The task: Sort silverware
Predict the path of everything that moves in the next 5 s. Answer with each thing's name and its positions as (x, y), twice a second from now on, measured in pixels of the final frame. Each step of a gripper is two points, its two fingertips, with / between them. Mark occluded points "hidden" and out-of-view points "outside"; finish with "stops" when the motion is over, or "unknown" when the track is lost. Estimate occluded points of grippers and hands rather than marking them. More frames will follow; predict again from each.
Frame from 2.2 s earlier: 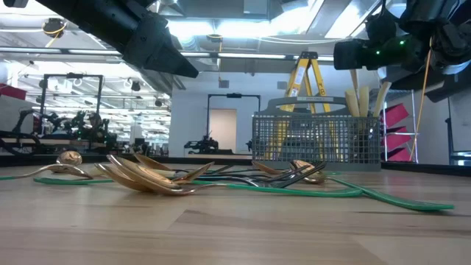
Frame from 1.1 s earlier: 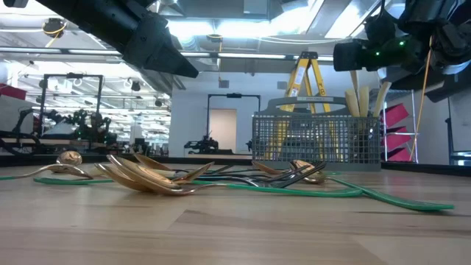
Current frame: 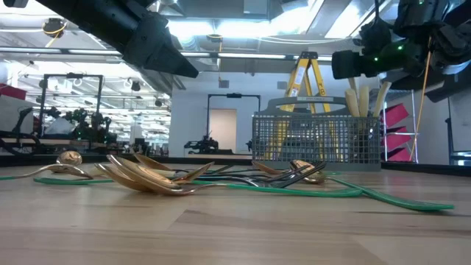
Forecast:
cream-handled knife: (357, 106) (356, 116) (355, 119) (352, 119) (353, 124) stops
robot's left gripper: (197, 73)/(197, 73) (197, 73)/(197, 73) (197, 73)/(197, 73) (197, 74)/(197, 74) (171, 120)/(171, 120) (140, 136)/(136, 139) (125, 154)/(118, 157) (122, 146)/(114, 149) (122, 153)/(113, 155) (118, 174)/(109, 178) (129, 184)/(122, 189)
robot's right gripper: (345, 68)/(348, 68) (343, 80)/(347, 80) (342, 90)/(348, 90) (337, 87)/(346, 88) (339, 71)/(348, 72) (330, 41)/(336, 46) (328, 41)/(333, 46) (328, 43)/(333, 48) (328, 45)/(333, 50) (327, 47)/(332, 52) (327, 49)/(332, 54)

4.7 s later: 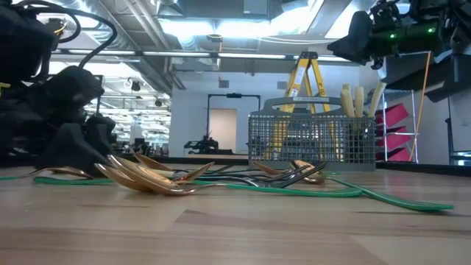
cream-handled knife: (160, 174) (160, 174) (163, 173) (200, 154) (240, 126) (284, 117) (328, 115) (353, 98) (352, 81) stops
robot's left gripper: (124, 179)/(116, 183) (127, 187)/(123, 190) (132, 178)/(129, 179) (151, 159)/(148, 160) (183, 136)/(180, 136) (221, 118)/(218, 119) (268, 107)/(266, 110) (276, 81)/(271, 86) (287, 50)/(282, 55) (284, 53)/(279, 59) (284, 53)/(279, 58)
robot's right gripper: (327, 48)/(332, 52) (327, 50)/(332, 55) (327, 48)/(332, 54) (331, 16)/(333, 25) outside outside (301, 33)/(291, 47) (291, 43)/(285, 64) (297, 47)/(290, 68) (289, 42)/(283, 65) (288, 45)/(282, 68)

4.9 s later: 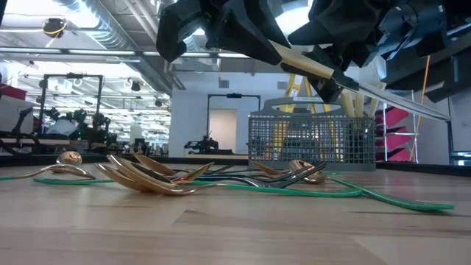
cream-handled knife: (352, 80) (348, 80) (345, 81) (343, 83) (349, 78) (366, 46) (359, 12) (365, 32) (358, 46) (350, 74) (348, 96)
robot's left gripper: (284, 53)/(279, 58) (285, 52)/(280, 57) (284, 52)/(280, 58) (285, 47)/(273, 65) (251, 75)/(237, 91) (222, 107)/(207, 123) (211, 73)/(206, 79) (208, 72)/(203, 77) (208, 71)/(204, 75) (205, 78)/(199, 83) (204, 81)/(197, 85)
robot's right gripper: (289, 45)/(282, 68) (286, 49)/(282, 66) (284, 57)/(284, 59) (285, 55)/(284, 57) (299, 69)/(298, 70) (332, 28)/(332, 28) outside (365, 13)/(365, 13) (352, 29)/(352, 29) (345, 51)/(345, 51) (340, 65)/(340, 65)

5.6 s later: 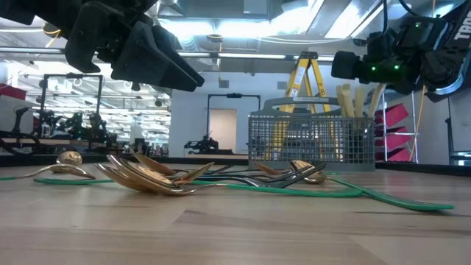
black fork: (191, 174) (191, 174) (191, 174) (191, 174) (191, 174) (191, 174) (191, 174) (189, 173) (187, 170) (204, 114) (220, 70)
gold spoon with green handle: (175, 169) (175, 169) (175, 170) (174, 170) (174, 171) (173, 170) (173, 170) (171, 169) (163, 167) stops
robot's left gripper: (203, 82)/(196, 87) (203, 83)/(196, 87) (192, 110)/(185, 119) (191, 156)/(185, 167) (190, 164)/(181, 175) (188, 170)/(182, 175) (186, 174)/(183, 176) (177, 188)/(177, 188) (186, 169)/(186, 169) (195, 134)/(195, 134) (226, 63)/(226, 63)
robot's right gripper: (342, 68)/(346, 69) (337, 65)/(340, 66) (316, 19)/(316, 22) (290, 21)/(288, 25) (282, 25)/(280, 30) (281, 29)/(279, 33) (281, 30)/(279, 34) (281, 29)/(279, 34) outside (279, 19)/(276, 25) (267, 74)/(267, 79)

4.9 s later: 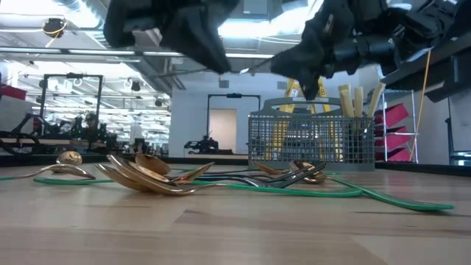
black fork: (218, 70) (226, 69) (225, 73) (223, 71) (221, 69) (224, 70) (222, 81) (218, 92) (205, 101) (219, 95) (244, 77)
robot's left gripper: (224, 71)/(224, 71) (220, 63)/(220, 63) (216, 67)/(216, 67) (219, 81)/(219, 81) (226, 74)/(226, 74) (227, 71)/(227, 71) (223, 74)/(223, 74) (224, 72)/(224, 72) (222, 44)/(222, 44) outside (167, 52)/(167, 52)
robot's right gripper: (271, 63)/(270, 69) (241, 62)/(241, 76) (208, 42)/(212, 65) (204, 33)/(209, 56) (197, 29)/(204, 51) (194, 44)/(203, 65) (184, 52)/(190, 68) (186, 58)/(186, 58) (188, 52)/(188, 52) (206, 51)/(206, 51) (243, 40)/(243, 40)

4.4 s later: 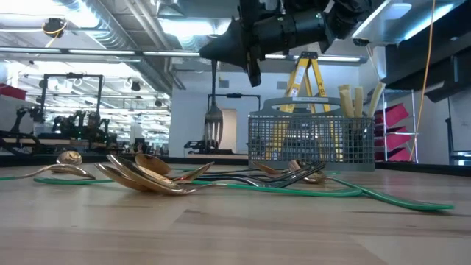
black fork: (214, 100) (239, 74) (265, 85) (263, 96) (260, 112) (258, 124) stops
robot's left gripper: outside (167, 40)/(167, 40) (157, 78)/(157, 78) (155, 81)/(155, 81) (153, 83)/(153, 83) stops
robot's right gripper: (201, 54)/(201, 54) (237, 40)/(237, 40) (263, 53)/(263, 53) (267, 55)/(267, 55) (250, 80)/(250, 80) (251, 94)/(251, 94) (252, 96)/(252, 96) stops

